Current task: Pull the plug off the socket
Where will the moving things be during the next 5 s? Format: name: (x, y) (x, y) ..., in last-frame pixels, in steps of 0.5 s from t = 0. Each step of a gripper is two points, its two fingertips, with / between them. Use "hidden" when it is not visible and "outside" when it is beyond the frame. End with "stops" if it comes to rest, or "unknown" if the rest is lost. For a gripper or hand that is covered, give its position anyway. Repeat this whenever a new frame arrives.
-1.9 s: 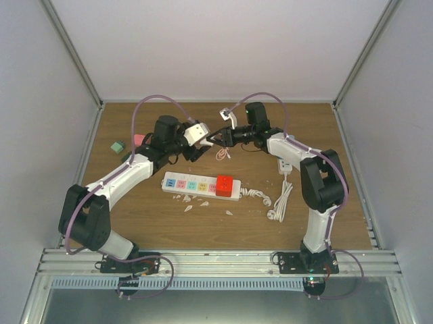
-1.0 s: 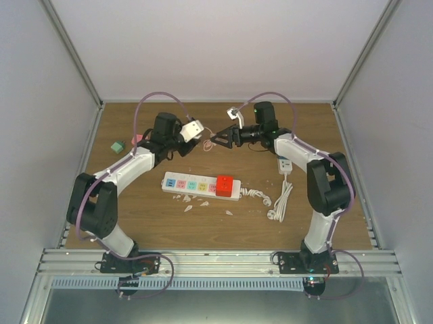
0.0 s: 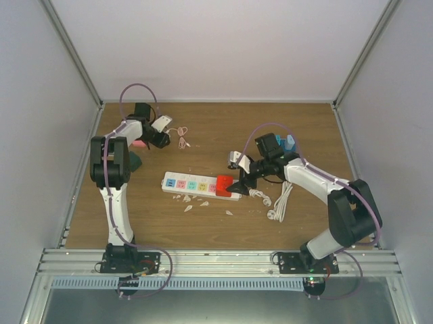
red cube adapter: (224, 186) (224, 186) (224, 186) (224, 187) (224, 186) (221, 181) (222, 169) (221, 143) (218, 136) (218, 136) (200, 136)
robot's left gripper: (162, 138)/(170, 143) (160, 141)/(174, 151) (176, 149)/(184, 165) (201, 167)/(205, 184) (203, 171)/(207, 187) (204, 170)/(208, 186) (193, 155)/(201, 173) (195, 134)/(205, 157) (208, 130)/(220, 156) (211, 130)/(220, 145) (196, 131)/(205, 145)
robot's right gripper: (227, 190)/(229, 168) (223, 199)/(223, 176) (222, 197)/(222, 177) (221, 194)/(221, 179) (221, 194)/(221, 179) (219, 187)/(219, 172) (219, 172)/(222, 157) (218, 144)/(224, 133) (212, 136)/(219, 129) (213, 137)/(219, 132) (216, 144)/(224, 132)

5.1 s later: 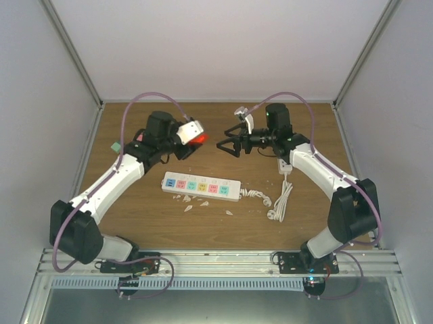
red cube adapter: (197, 136) (171, 129) (149, 125) (128, 126) (127, 131) stops
power strip with coloured sockets: (201, 186) (201, 186) (201, 187) (202, 187) (208, 190) (226, 193) (239, 195) (246, 196) stops
robot's left gripper: (191, 130)/(200, 144) (167, 125)/(178, 136) (138, 120)/(149, 128) (122, 122)/(134, 128) (122, 128)/(133, 133) (120, 126)/(135, 133) (117, 111)/(135, 122) (125, 107)/(142, 120) (130, 109)/(147, 122) (132, 115)/(150, 127) (135, 115)/(152, 128)
robot's right gripper: (217, 146)/(225, 133) (235, 185)/(242, 170) (250, 201)/(256, 188) (260, 212)/(264, 201) (271, 215)/(273, 207) (290, 214)/(293, 206) (312, 217)/(317, 204) (306, 187)/(318, 170) (299, 164)/(317, 153) (290, 159)/(307, 150) (287, 157)/(300, 150)

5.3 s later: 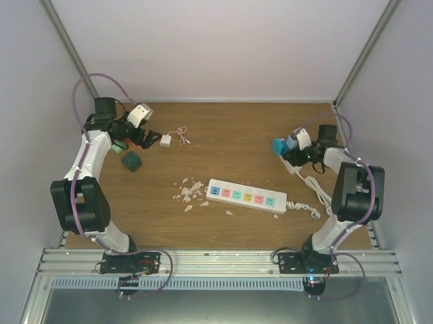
small white power strip: (288, 158) (252, 164) (233, 166) (231, 167) (230, 165) (229, 165) (229, 162) stops
teal plug adapter: (277, 146) (239, 155) (220, 161) (217, 163) (216, 163) (216, 163) (212, 171) (209, 174) (208, 178) stops
light blue plug: (292, 142) (253, 147) (233, 150) (230, 152) (229, 151) (229, 150) (231, 148) stops
dark blue cube adapter: (289, 150) (251, 155) (231, 159) (229, 160) (228, 159) (228, 158) stops
robot's left gripper: (146, 122)/(162, 136) (189, 146)/(197, 165) (213, 155)/(216, 172) (216, 156)/(218, 168) (217, 162)/(218, 170) (217, 163)/(218, 167) (212, 169)/(213, 172) (210, 174)/(211, 177) (209, 176)/(208, 180) (211, 183)/(210, 187) (211, 181)/(210, 185)
robot's right gripper: (283, 156)/(295, 150) (247, 160)/(256, 151) (228, 169)/(234, 157) (228, 169)/(234, 158) (228, 168)/(234, 156) (228, 166)/(235, 155) (229, 163)/(237, 153) (230, 164)/(240, 149) (231, 163)/(235, 142) (219, 181)/(218, 161) (216, 179)/(216, 163)

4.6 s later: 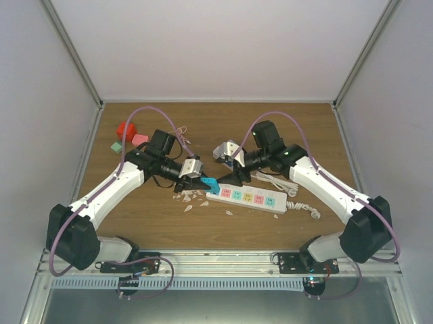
teal plug adapter: (210, 185) (210, 180) (210, 171) (209, 170) (208, 169) (207, 169) (204, 167) (173, 156) hidden hidden (155, 156)
robot's left gripper: (211, 183)/(210, 188) (210, 176)/(209, 180) (211, 168)/(211, 173) (210, 166)/(210, 174) (206, 169)/(206, 173) (207, 171)/(207, 175) (195, 162)/(196, 166) (166, 155)/(167, 157) (153, 152)/(155, 155) (151, 152)/(158, 163) (167, 139)/(176, 155)
robot's right gripper: (217, 182)/(216, 162) (220, 180)/(220, 165) (217, 181)/(216, 169) (215, 176)/(214, 172) (215, 178)/(214, 170) (212, 183)/(210, 173) (215, 180)/(213, 157) (231, 168)/(235, 146) (234, 163)/(243, 144) (235, 165)/(246, 147) (229, 160)/(241, 143)

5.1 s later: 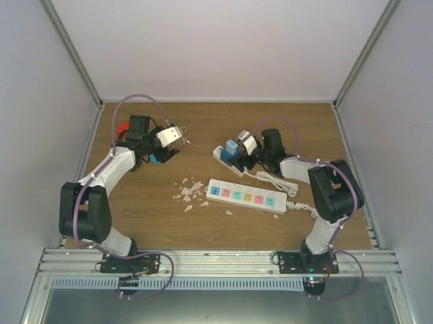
small white power strip: (229, 161) (227, 163) (224, 165) (221, 167) (220, 167) (220, 167) (220, 167) (219, 166) (217, 165) (214, 164) (214, 163)
light blue plug: (231, 147) (226, 149) (221, 151) (217, 151) (217, 151) (217, 150) (217, 150) (215, 150) (213, 150) (198, 145) (178, 169)
dark blue cube adapter: (230, 156) (226, 158) (222, 160) (219, 160) (219, 160) (219, 159) (219, 159) (218, 159) (216, 159) stops
robot's left gripper: (171, 136)/(179, 151) (200, 137)/(208, 153) (211, 148)/(221, 161) (212, 151)/(220, 160) (213, 152)/(218, 158) (212, 146)/(222, 158) (215, 148)/(222, 156) (212, 149)/(219, 156) (213, 148)/(219, 156) (202, 143)/(208, 151) (175, 166)/(178, 175)
robot's right gripper: (228, 160)/(240, 144) (224, 161)/(233, 149) (212, 165)/(220, 154) (212, 165)/(220, 154) (212, 165)/(220, 154) (212, 163)/(220, 153) (212, 163)/(220, 153) (210, 164)/(218, 153) (210, 162)/(218, 152) (210, 162)/(218, 152) (210, 172)/(220, 157)

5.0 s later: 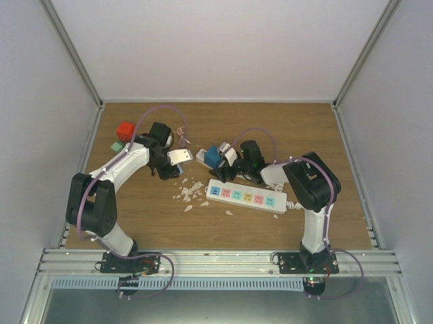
light blue plug: (178, 169) hidden (159, 176) (159, 176) (159, 176) (159, 176) hidden (159, 176) (159, 176) (159, 176) hidden
dark blue cube adapter: (214, 157) (214, 157) (214, 157) (214, 156) (215, 156) (216, 155) (214, 155) (214, 153) (208, 149) (189, 156) (170, 179)
robot's left gripper: (173, 167)/(177, 176) (156, 174)/(159, 182) (169, 157)/(178, 174) (196, 147)/(209, 164) (207, 151)/(220, 165) (209, 155)/(218, 164) (207, 154)/(216, 165) (207, 150)/(217, 160) (202, 146)/(211, 158) (181, 156)/(186, 171) (156, 182)/(156, 196)
robot's right gripper: (210, 172)/(220, 157) (214, 173)/(223, 157) (217, 174)/(226, 158) (218, 172)/(225, 159) (219, 171)/(225, 162) (219, 171)/(225, 162) (217, 170)/(223, 161) stops

